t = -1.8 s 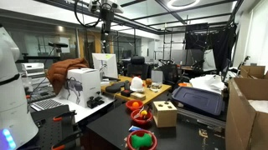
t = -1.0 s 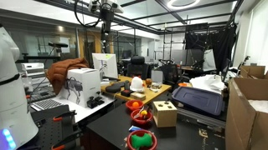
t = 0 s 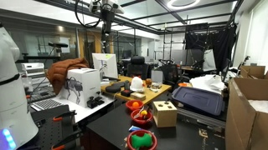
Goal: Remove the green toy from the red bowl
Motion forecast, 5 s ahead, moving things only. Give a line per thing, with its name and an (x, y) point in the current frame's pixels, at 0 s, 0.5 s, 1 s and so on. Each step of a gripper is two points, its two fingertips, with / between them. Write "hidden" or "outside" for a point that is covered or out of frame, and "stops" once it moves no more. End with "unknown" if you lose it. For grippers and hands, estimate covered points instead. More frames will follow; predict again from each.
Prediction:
gripper: (106, 41)/(103, 41) (114, 49)/(111, 48) (126, 60)/(121, 60) (142, 66)/(135, 68) (162, 70)/(151, 73) (165, 78)/(153, 78) (166, 99)/(156, 96) (159, 118)/(152, 111) (155, 129)/(150, 120) (149, 136)/(145, 126) (145, 141)/(140, 131)

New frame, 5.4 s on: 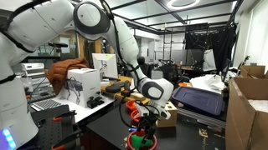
green toy: (142, 140) (142, 140) (142, 139) (142, 128) (137, 117) (139, 124) (139, 133) (139, 134) (139, 132) (141, 126) (142, 116)
red bowl: (142, 142) (142, 142) (142, 141) (143, 132) (138, 121) (140, 129) (140, 137) (137, 141) (135, 142) stops
metal fork: (139, 147) (139, 147) (141, 146) (149, 139) (148, 128) (149, 136) (147, 144) (143, 145) (140, 145) stops
gripper: (143, 143)/(138, 132) (141, 145)/(136, 134) (140, 141)/(138, 137) (140, 127)/(139, 126) (134, 113)/(133, 113) (136, 122)/(136, 122) (136, 133)/(136, 132) (136, 133)/(135, 133) (136, 131)/(136, 130) (140, 127)/(139, 126) (140, 114)/(140, 113)

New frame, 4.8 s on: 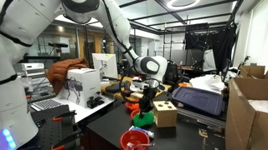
green toy: (144, 119) (139, 112) (135, 109) (126, 107) (116, 114) (111, 116) (108, 116) (105, 116) (104, 118) (102, 120) (101, 121)
gripper: (141, 118)/(141, 118) (137, 110)/(137, 110) (134, 108)/(133, 108) (126, 105)/(125, 105) (115, 111)/(114, 111) (108, 117)/(107, 117) (105, 115)/(104, 114) (105, 114)/(104, 114) (105, 116)/(104, 116) (103, 118)/(102, 118) (99, 118)/(98, 118)

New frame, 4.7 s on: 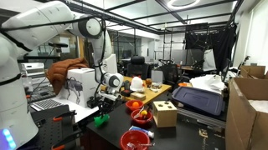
gripper: (102, 118)/(101, 118) (101, 119)/(97, 117) (110, 115)/(101, 111) (121, 106)/(111, 102) (137, 93)/(128, 91) (148, 82)/(139, 81) (147, 74)/(138, 76) (148, 62)/(139, 66) (153, 54)/(144, 59) (152, 54)/(144, 57) (152, 58)/(145, 59)

